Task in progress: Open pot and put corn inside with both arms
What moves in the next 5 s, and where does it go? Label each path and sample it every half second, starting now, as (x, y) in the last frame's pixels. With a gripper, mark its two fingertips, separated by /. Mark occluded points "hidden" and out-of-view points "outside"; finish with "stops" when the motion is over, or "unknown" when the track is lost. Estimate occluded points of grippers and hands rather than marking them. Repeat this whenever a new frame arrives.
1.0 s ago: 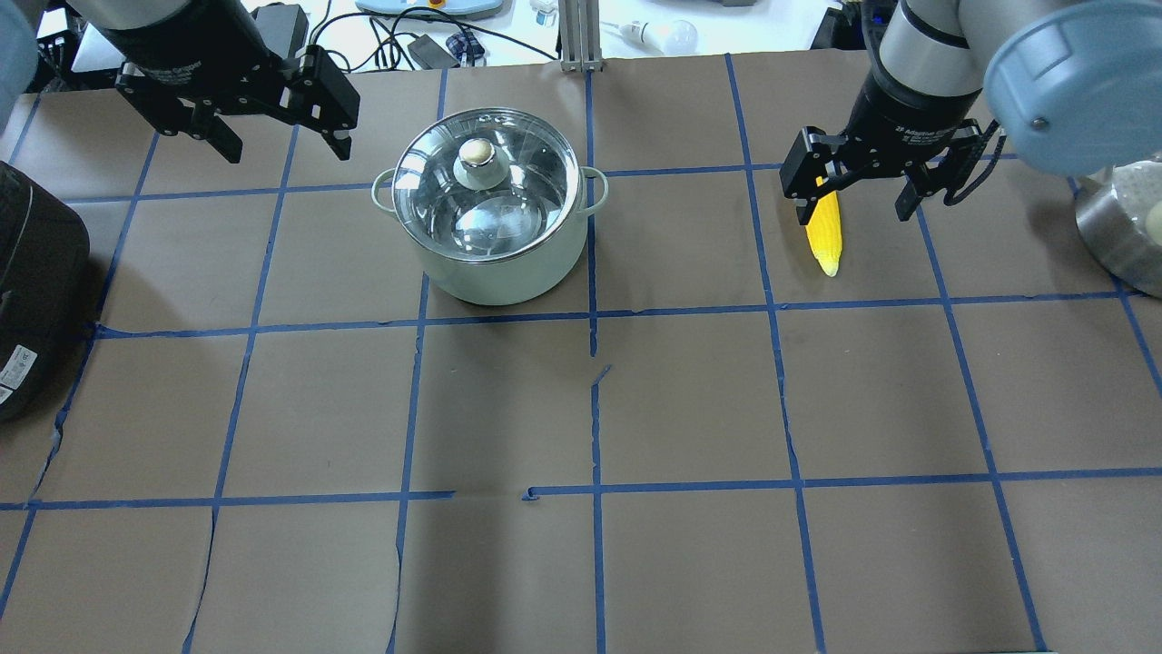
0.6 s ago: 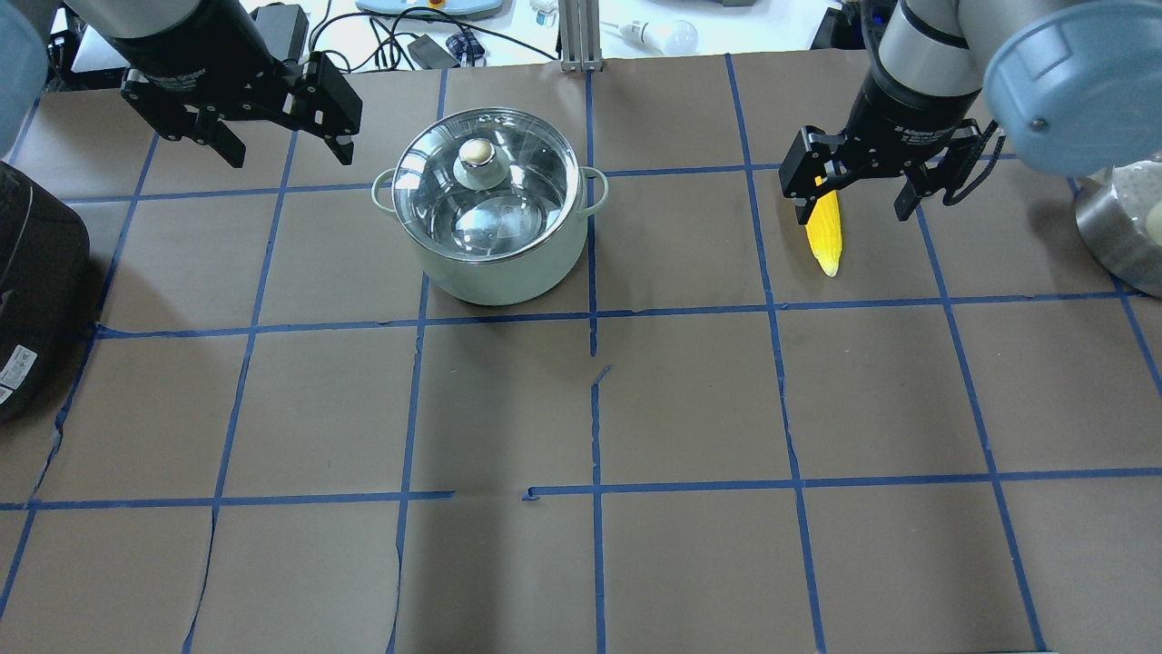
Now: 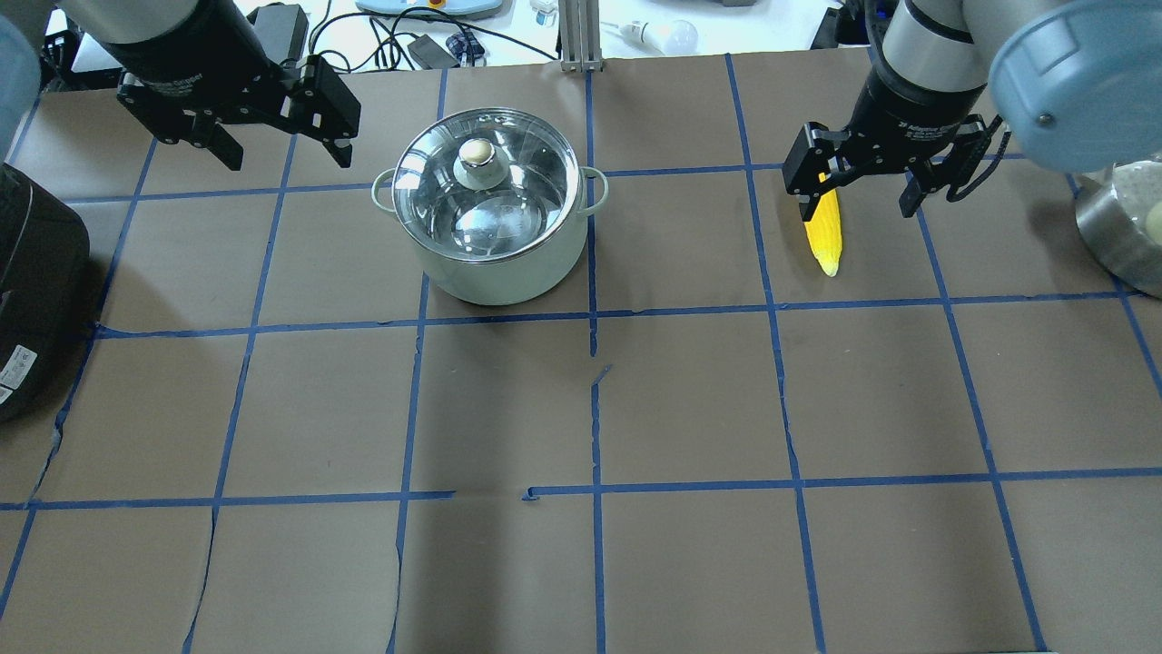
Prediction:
glass pot lid: (487, 184) (487, 184) (487, 184) (487, 184) (487, 184) (487, 184) (487, 184) (487, 184) (486, 183) (485, 178) (415, 164)
yellow corn cob: (819, 216) (819, 216) (819, 216) (819, 216) (819, 216) (819, 216) (819, 216) (819, 216) (820, 213) (826, 187) (822, 145)
robot's left gripper: (245, 163)/(345, 159) (245, 162)/(345, 158) (244, 162)/(344, 158) (241, 167)/(341, 163) (277, 149)/(370, 141) (382, 147)/(459, 135) (445, 172)/(513, 158) (453, 172)/(518, 158) (462, 168)/(510, 158) (464, 168)/(500, 161) (394, 148)/(433, 142)
robot's right gripper: (807, 214)/(899, 210) (808, 216)/(899, 212) (805, 216)/(897, 213) (809, 216)/(900, 213) (823, 205)/(906, 207) (823, 177)/(895, 181) (799, 191)/(861, 193) (791, 213)/(851, 213) (795, 219)/(842, 219) (809, 199)/(837, 199) (808, 149)/(837, 149)

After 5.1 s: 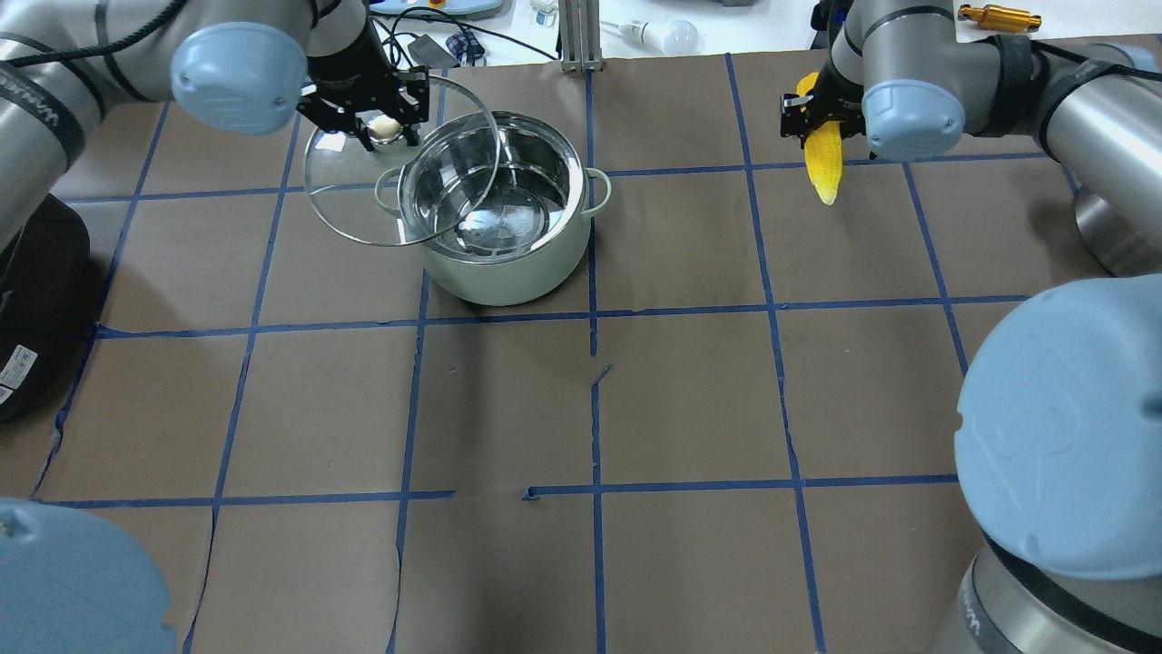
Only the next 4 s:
glass pot lid: (401, 162) (315, 188) (261, 241) (251, 281) (241, 320) stops
yellow corn cob: (821, 138) (716, 110) (606, 115) (546, 145) (489, 174) (504, 191) (514, 202) stops
robot's left gripper: (376, 146)/(415, 140) (283, 172)/(321, 169) (225, 235)/(261, 233) (201, 288)/(235, 287) (209, 305)/(245, 304) (190, 297)/(251, 296) (184, 254)/(251, 253) (218, 212)/(298, 204) (252, 198)/(343, 186)
robot's right gripper: (802, 144)/(830, 144) (710, 109)/(714, 109) (584, 117)/(588, 117) (512, 150)/(516, 150) (477, 167)/(507, 170) (454, 156)/(524, 163) (524, 137)/(595, 143) (689, 128)/(765, 141) (784, 183)/(869, 197)

